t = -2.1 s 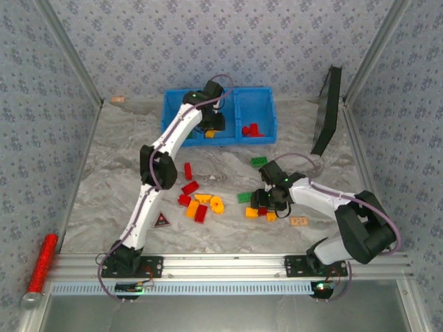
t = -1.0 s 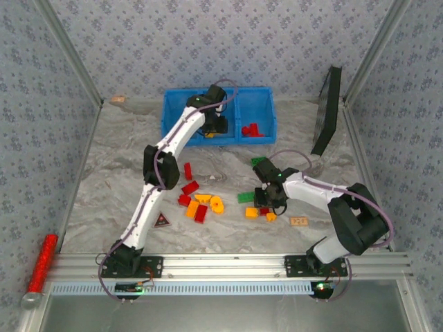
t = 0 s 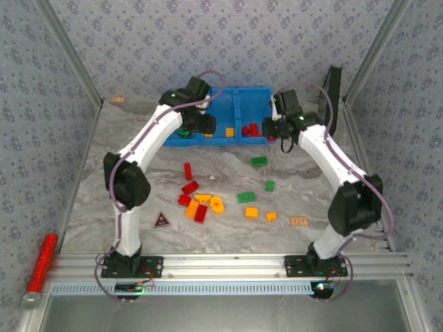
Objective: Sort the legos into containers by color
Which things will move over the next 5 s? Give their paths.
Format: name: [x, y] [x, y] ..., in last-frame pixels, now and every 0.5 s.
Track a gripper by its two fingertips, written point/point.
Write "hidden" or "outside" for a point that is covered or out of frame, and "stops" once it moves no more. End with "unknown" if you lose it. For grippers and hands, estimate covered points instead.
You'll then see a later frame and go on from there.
red brick: [271, 137] [266, 134] [260, 132] [254, 129] [254, 128] stops
yellow rounded piece: [217, 204] [217, 204] [217, 204] [217, 204] [218, 204] [219, 196] [220, 175] [222, 153] [222, 136] [220, 130] [218, 129]
robot's left gripper: [195, 128]/[209, 130] [191, 175]/[206, 176] [201, 195]/[217, 194] [207, 204]/[222, 203] [209, 205]/[224, 204] [212, 207]/[224, 206] [214, 196]/[223, 195] [220, 151]/[229, 150] [215, 129]/[223, 127] [214, 127]/[221, 125] [211, 130]/[224, 127]
robot's right gripper: [266, 129]/[273, 129] [252, 113]/[259, 113] [250, 120]/[256, 119] [250, 124]/[258, 123] [248, 124]/[260, 122] [251, 116]/[266, 114] [268, 137]/[285, 137] [254, 177]/[272, 177] [231, 196]/[249, 196] [197, 201]/[216, 199] [192, 218]/[211, 215]

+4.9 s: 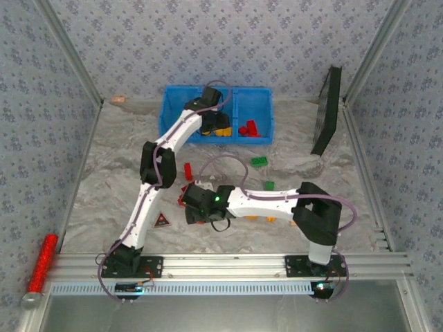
long red brick: [201, 214] hidden hidden hidden hidden hidden hidden hidden [248, 133] stops
robot's left gripper: [212, 128]/[224, 125] [207, 129]/[221, 126] [203, 118]/[217, 115] [202, 123]/[216, 120] [199, 120]/[214, 117] [186, 138]/[205, 137] [174, 165]/[200, 170] [175, 184]/[200, 191] [209, 192]/[232, 202] [234, 206]/[255, 216] [241, 213]/[259, 222]
robot's right gripper: [192, 216]/[211, 213] [197, 219]/[214, 217] [197, 217]/[212, 215] [201, 211]/[208, 210] [222, 207]/[228, 205] [255, 164]/[261, 163] [245, 132]/[251, 131] [243, 132]/[249, 131] [241, 130]/[250, 129] [240, 125]/[250, 123] [246, 114]/[258, 112]

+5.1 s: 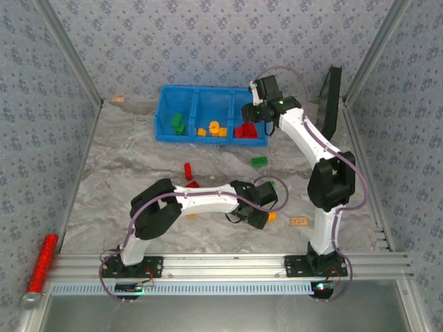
robot's left gripper: [242, 213]/[259, 221] [245, 213]/[254, 217] [222, 179]/[231, 182] [212, 133]/[221, 134] [217, 122]/[224, 122] [215, 130]/[225, 130] [209, 127]/[225, 127] [201, 112]/[220, 114] [178, 106]/[200, 110] [150, 127]/[176, 130] [137, 126]/[166, 129]
robot's right gripper: [246, 114]/[258, 112] [250, 117]/[262, 115] [254, 122]/[265, 120] [244, 147]/[255, 145] [227, 180]/[238, 174] [210, 194]/[221, 187] [189, 183]/[201, 176] [179, 183]/[192, 176] [176, 174]/[187, 169] [178, 167]/[188, 163] [182, 169]/[194, 164]

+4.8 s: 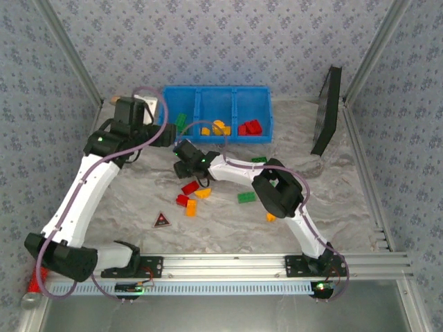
narrow red brick: hidden hidden [193, 166] hidden hidden [230, 124] hidden hidden [260, 127] stops
long green brick: [246, 197] [246, 197] [246, 197] [246, 197] [246, 197] [246, 197] [246, 197] [246, 197] [247, 198] [239, 184] [226, 161]
robot's left gripper: [142, 126]/[170, 129] [135, 129]/[164, 132] [134, 130]/[163, 135] [138, 130]/[166, 135] [147, 126]/[174, 131] [205, 152]/[223, 171] [234, 183]/[244, 206] [239, 186]/[248, 208] [242, 188]/[249, 208] [245, 198]/[249, 207] [225, 183]/[229, 188]
robot's right gripper: [180, 168]/[191, 164] [185, 168]/[198, 162] [189, 162]/[204, 157] [189, 163]/[199, 160] [200, 163]/[206, 161] [228, 127]/[235, 126] [244, 115]/[251, 114] [246, 121]/[253, 120] [247, 124]/[258, 121] [250, 108]/[269, 104] [269, 108]/[295, 105]

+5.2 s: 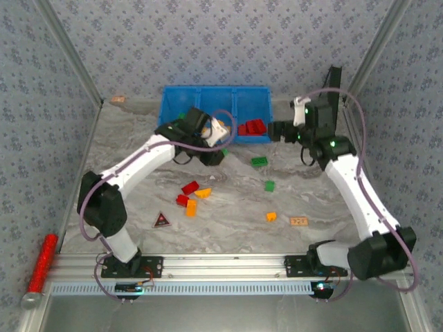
long green brick: [220, 152] [204, 139] [188, 127] [182, 123] [179, 125] [174, 127] stops
small red brick: [182, 201] [182, 201] [182, 201] hidden hidden hidden hidden [215, 146] hidden hidden hidden
robot's left gripper: [216, 155]/[221, 159] [195, 113]/[201, 114] [185, 113]/[190, 113] [179, 120]/[186, 119] [176, 120]/[190, 118] [173, 110]/[188, 108] [171, 108]/[187, 106] [167, 113]/[184, 112] [165, 135]/[183, 137] [201, 173]/[216, 184] [213, 182]/[226, 195]
robot's right gripper: [272, 126]/[298, 124] [228, 176]/[249, 164] [191, 192]/[208, 174] [176, 204]/[187, 184] [175, 208]/[185, 188] [180, 206]/[185, 193] [181, 201]/[184, 194] [195, 170]/[199, 165] [235, 128]/[240, 126] [244, 113]/[250, 111] [248, 120]/[254, 118]

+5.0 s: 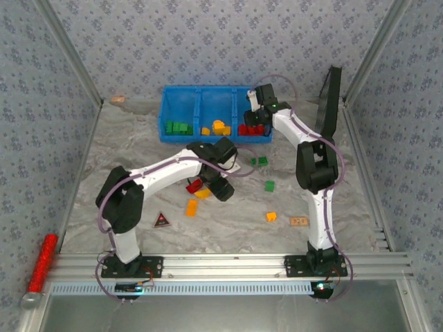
small yellow brick: [271, 216] [271, 216] [271, 216] hidden hidden hidden hidden hidden hidden [190, 116] hidden
robot's left gripper: [212, 182]/[225, 196] [246, 175]/[260, 188] [259, 183]/[275, 192] [256, 203]/[271, 216] [263, 211]/[277, 225] [265, 215]/[277, 227] [264, 218]/[275, 228] [265, 221]/[271, 226] [234, 178]/[241, 182] [194, 136]/[202, 138] [187, 93]/[194, 94]
robot's right gripper: [248, 120]/[254, 118] [247, 125]/[258, 122] [244, 122]/[258, 117] [244, 116]/[260, 110] [244, 112]/[262, 106] [246, 114]/[263, 108] [246, 109]/[265, 102] [251, 104]/[271, 99] [243, 104]/[263, 99] [203, 148]/[218, 137] [192, 178]/[207, 162]

